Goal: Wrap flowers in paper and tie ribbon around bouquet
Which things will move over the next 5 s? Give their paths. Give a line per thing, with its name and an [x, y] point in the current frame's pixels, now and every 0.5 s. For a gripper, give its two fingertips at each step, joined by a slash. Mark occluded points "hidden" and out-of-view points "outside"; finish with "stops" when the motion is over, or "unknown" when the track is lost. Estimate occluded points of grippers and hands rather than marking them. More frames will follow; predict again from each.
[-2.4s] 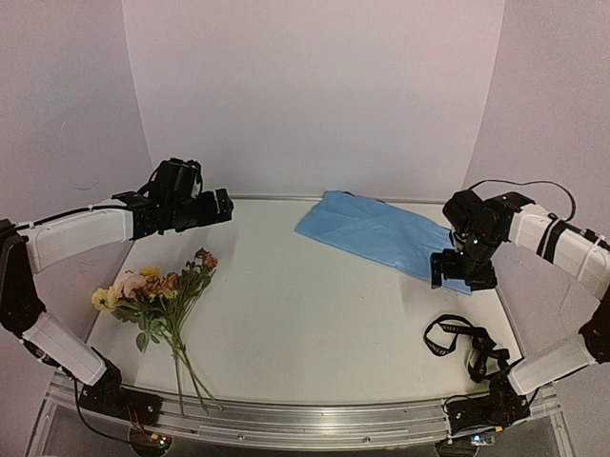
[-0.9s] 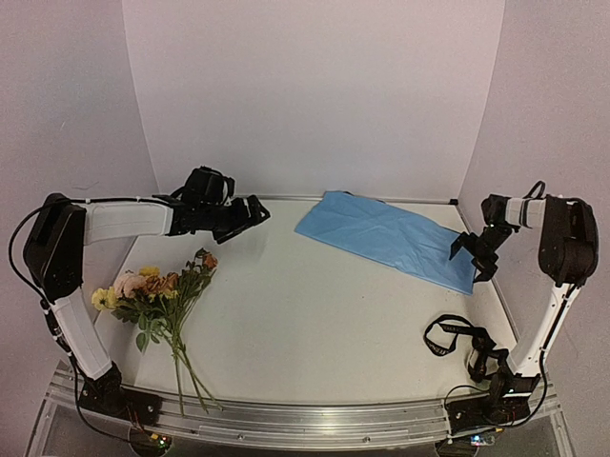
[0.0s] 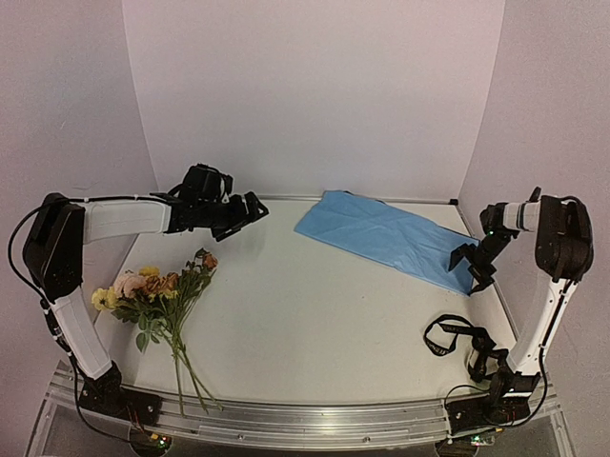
blue wrapping paper: [384, 237] [369, 248] [356, 258] [356, 258] [353, 261] [346, 268] [332, 280] [318, 292] [319, 292] [352, 297] [383, 298]
left gripper: [219, 240]/[267, 212] [218, 244]/[265, 215] [216, 248]/[263, 217] [271, 238]/[313, 214] [302, 258]/[343, 243] [301, 275]/[341, 265] [267, 275]/[309, 265] [234, 276]/[276, 265] [237, 279]/[278, 268] [238, 271]/[282, 258] [220, 264]/[265, 244]
right gripper: [449, 270]/[470, 293] [413, 260]/[438, 282] [379, 249]/[409, 271] [404, 267]/[431, 290] [415, 265]/[443, 287] [407, 259]/[434, 281] [377, 261]/[400, 279] [348, 262]/[367, 277] [350, 261]/[359, 268] [375, 250]/[379, 253] [365, 255]/[369, 258]

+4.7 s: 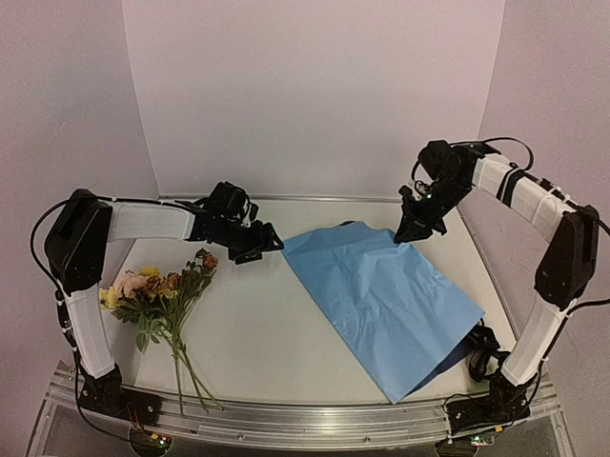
blue wrapping paper: [380, 303] [385, 293] [383, 290] [358, 306] [345, 292] [319, 279] [319, 279] [318, 280] [317, 280] [314, 278] [320, 284]
black ribbon: [474, 345] [482, 337] [489, 331] stops
left gripper: [237, 263]/[283, 248] [204, 266]/[249, 241] [176, 271]/[221, 240] [179, 288]/[225, 263] [218, 300]/[261, 285] [234, 256]/[238, 252] [236, 257]/[240, 253] [237, 257]/[241, 254] [238, 258]/[242, 255] [237, 260]/[241, 257] [236, 273]/[240, 270]
right gripper: [395, 240]/[398, 243] [338, 268]/[343, 271] [282, 292]/[293, 294] [256, 289]/[293, 292] [343, 262]/[380, 265] [383, 284]/[419, 283] [385, 298]/[422, 302] [388, 313]/[425, 322] [390, 325]/[425, 339] [388, 304]/[394, 309] [391, 304]/[396, 309]

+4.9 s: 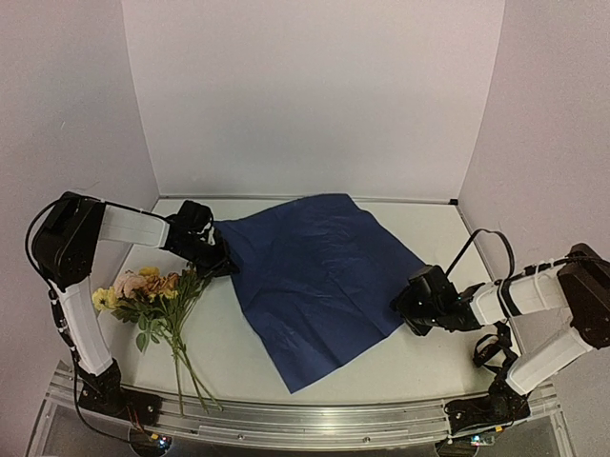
blue wrapping paper: [319, 284] [324, 285] [330, 286] [330, 286] [317, 288] [315, 291] [320, 287] [321, 280] [322, 276] [325, 275] [328, 273]
left gripper: [235, 273]/[239, 270] [242, 269]/[248, 265] [249, 265]/[257, 259] [221, 253]/[246, 241] [180, 269]/[223, 250] [201, 307]/[224, 296] [227, 321]/[233, 317] [244, 332]/[251, 328] [243, 338]/[257, 331] [207, 333]/[242, 319] [171, 329]/[226, 306]
right gripper: [391, 306]/[396, 310] [396, 285]/[409, 292] [402, 263]/[423, 271] [399, 258]/[428, 268] [395, 298]/[428, 311] [404, 333]/[437, 348] [409, 331]/[435, 344] [411, 312]/[425, 320] [411, 299]/[420, 305] [407, 299]/[425, 304] [402, 300]/[430, 304]

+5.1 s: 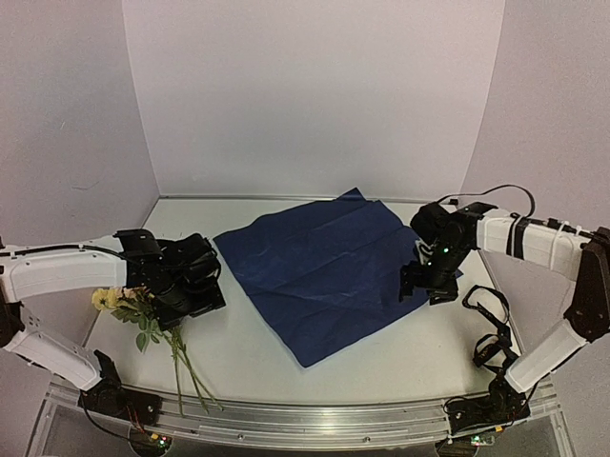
blue wrapping paper: [329, 273] [329, 273] [327, 270] [326, 265] [322, 277] [311, 304] [309, 308] stops
flower bouquet: [163, 308] [163, 308] [167, 305] [172, 295] [194, 265] [258, 212] [309, 231] [321, 256] stops
left gripper: [166, 328]/[224, 305] [147, 353]/[202, 330] [164, 351]/[198, 335] [178, 334]/[188, 328] [194, 306]/[203, 302] [249, 261]/[257, 257] [302, 268]/[311, 264] [293, 279]/[332, 264] [209, 291]/[253, 264] [174, 320]/[219, 288] [191, 315]/[208, 302]
right gripper: [401, 300]/[431, 304] [354, 322]/[385, 325] [346, 328]/[375, 339] [344, 321]/[360, 334] [360, 339]/[365, 344] [374, 359]/[379, 364] [402, 351]/[434, 361] [397, 334]/[435, 336] [352, 293]/[388, 298] [319, 281]/[355, 284] [312, 282]/[328, 283]

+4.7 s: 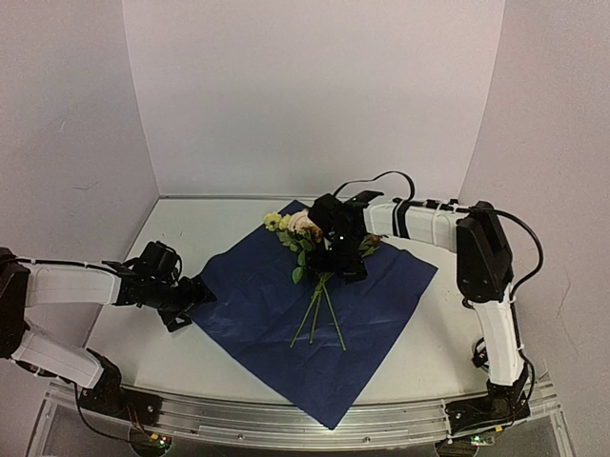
blue wrapping paper: [307, 308] [307, 307] [306, 306] [305, 305] [305, 304] [305, 303] [305, 302] [302, 293] [299, 285] stops
flower bouquet: [321, 256] [319, 256] [310, 250] [303, 246] stops
left gripper: [172, 330]/[216, 299] [198, 309]/[203, 304] [190, 312]/[195, 307] [184, 314]/[189, 309] [185, 312]/[190, 307] [186, 310]/[191, 305] [187, 308]/[192, 303] [168, 304]/[190, 292] [149, 301]/[187, 281] [175, 303]/[208, 286] [222, 308]/[240, 298]
right gripper: [311, 280]/[347, 282] [312, 282]/[320, 282] [309, 271]/[317, 271] [308, 271]/[317, 272] [312, 305]/[331, 314] [315, 340]/[345, 356] [319, 375]/[359, 398] [304, 332]/[329, 347] [288, 289]/[298, 295] [291, 280]/[297, 284] [302, 284]/[308, 287]

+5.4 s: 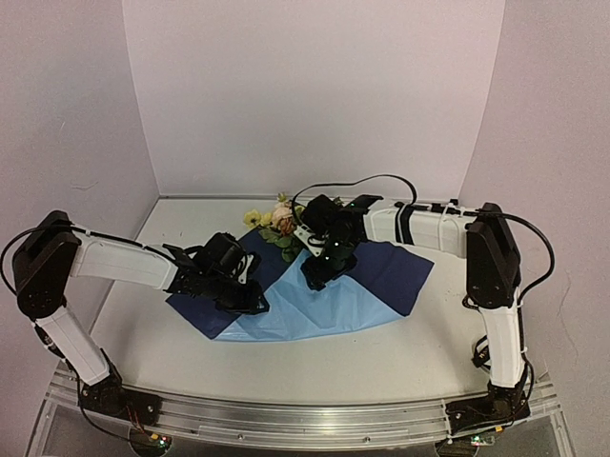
left gripper: [262, 312]/[268, 308] [253, 315]/[259, 312] [243, 318]/[251, 316] [239, 319]/[247, 317] [239, 313]/[247, 311] [251, 303]/[259, 300] [263, 312]/[271, 308] [258, 322]/[265, 319] [253, 333]/[260, 330] [249, 332]/[256, 330] [245, 331]/[252, 329]
right gripper: [311, 288]/[317, 289] [336, 300]/[352, 297] [362, 312]/[386, 304] [373, 320]/[386, 315] [380, 322]/[386, 319] [382, 313]/[389, 311] [375, 314]/[383, 313] [350, 323]/[356, 323] [324, 332]/[330, 333] [346, 334]/[352, 335] [374, 335]/[380, 337]

